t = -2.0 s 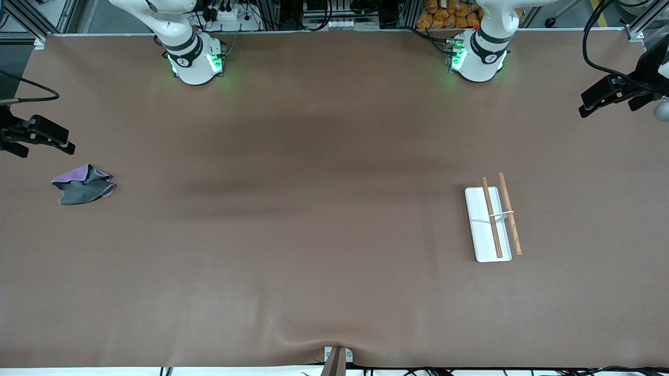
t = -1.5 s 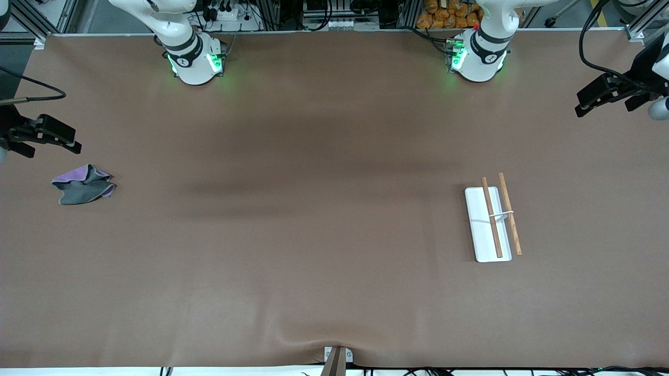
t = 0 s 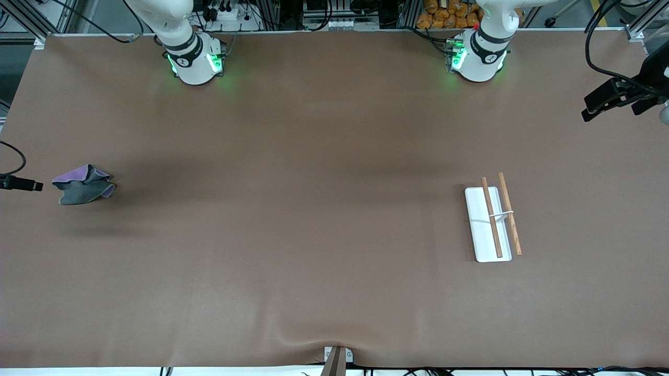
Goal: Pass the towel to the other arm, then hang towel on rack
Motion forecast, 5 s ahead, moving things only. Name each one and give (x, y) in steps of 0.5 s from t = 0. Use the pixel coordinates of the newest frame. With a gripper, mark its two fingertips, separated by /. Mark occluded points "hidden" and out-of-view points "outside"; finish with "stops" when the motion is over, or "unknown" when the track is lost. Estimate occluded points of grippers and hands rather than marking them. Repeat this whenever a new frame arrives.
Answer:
purple and grey towel: (84, 185) (84, 185) (84, 185) (84, 185) (84, 185) (85, 184) (83, 181) (83, 181) (127, 180) (172, 175) (232, 167)
robot's left gripper: (585, 118)/(631, 112) (581, 123)/(626, 117) (583, 123)/(628, 117) (582, 123)/(627, 117) (586, 122)/(631, 116) (581, 124)/(626, 118) (581, 134)/(625, 129) (582, 136)/(626, 130) (583, 135)/(627, 130) (580, 136)/(624, 130) (541, 166)/(581, 164)
robot's right gripper: (8, 182)/(39, 187) (11, 185)/(41, 191) (27, 183)/(52, 188) (43, 184)/(59, 187) (54, 184)/(60, 185) (60, 182)/(60, 183) (55, 181)/(56, 181) (56, 175)/(57, 175) (94, 170)/(94, 170) (148, 162)/(149, 163) (213, 153)/(214, 153)

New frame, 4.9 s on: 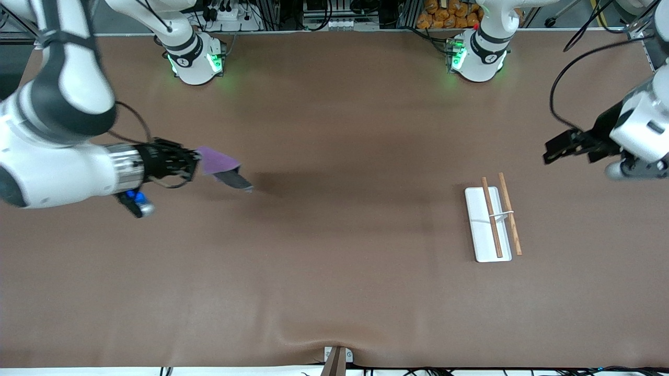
purple and grey towel: (223, 167) (300, 170) (346, 189) (372, 202) (378, 208) (379, 209) (380, 210) (381, 211) (381, 210) (380, 209) (401, 214)
robot's left gripper: (546, 161)/(587, 159) (498, 200)/(530, 197) (446, 204)/(475, 194) (424, 212)/(451, 199) (412, 221)/(435, 205) (400, 238)/(419, 223) (387, 237)/(404, 221) (386, 223)/(403, 210) (388, 222)/(403, 209) (389, 219)/(399, 211) (394, 215)/(395, 215)
robot's right gripper: (204, 153)/(204, 154) (284, 152)/(284, 152) (338, 167)/(338, 168) (373, 186)/(373, 187) (379, 195)/(379, 196) stops

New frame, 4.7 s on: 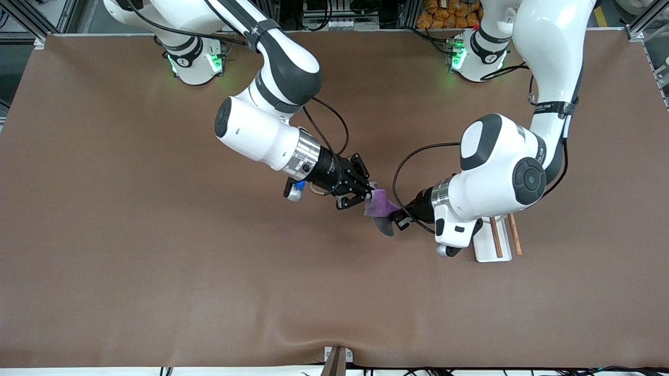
purple and grey towel: (380, 209) (416, 218) (451, 227) (469, 227) (479, 223) (488, 220) (496, 218) (502, 216) stops
robot's left gripper: (393, 216)/(395, 214) (396, 216)/(397, 216) (442, 222)/(443, 222) (474, 217)/(474, 217) (494, 215)/(494, 215) (520, 215)/(520, 215) (535, 208)/(536, 208) (538, 207)/(539, 207) (541, 207)/(541, 207) (537, 209)/(538, 209) (542, 209)/(544, 209)
robot's right gripper: (379, 196)/(379, 197) (378, 196)/(378, 196) (377, 188)/(374, 207) (362, 175)/(357, 212) (319, 172)/(317, 212) (257, 165)/(263, 204) (195, 161)/(211, 192) (132, 170)/(160, 186) (93, 178)/(130, 182) (91, 175)/(127, 175) (76, 160)/(113, 160)

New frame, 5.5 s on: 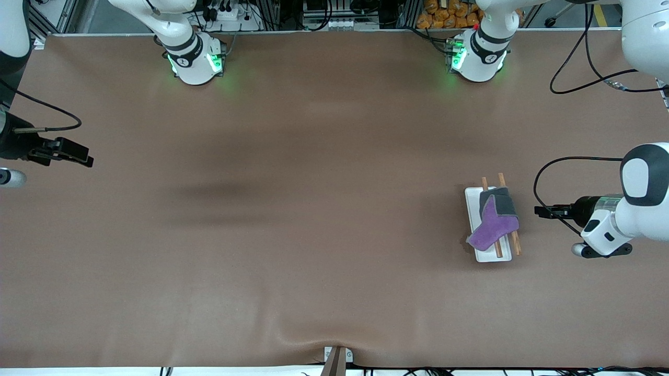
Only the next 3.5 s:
robot's left gripper: (537, 211)/(554, 209) (551, 214)/(581, 211) (588, 201)/(625, 202) (593, 169)/(633, 164) (571, 156)/(613, 154) (565, 132)/(608, 130) (573, 128)/(618, 125) (578, 125)/(623, 121)
robot's right gripper: (51, 162)/(90, 163) (42, 159)/(83, 160) (34, 154)/(79, 154) (27, 146)/(68, 147) (38, 140)/(79, 141) (40, 138)/(81, 139) (51, 139)/(95, 138) (50, 139)/(94, 138)

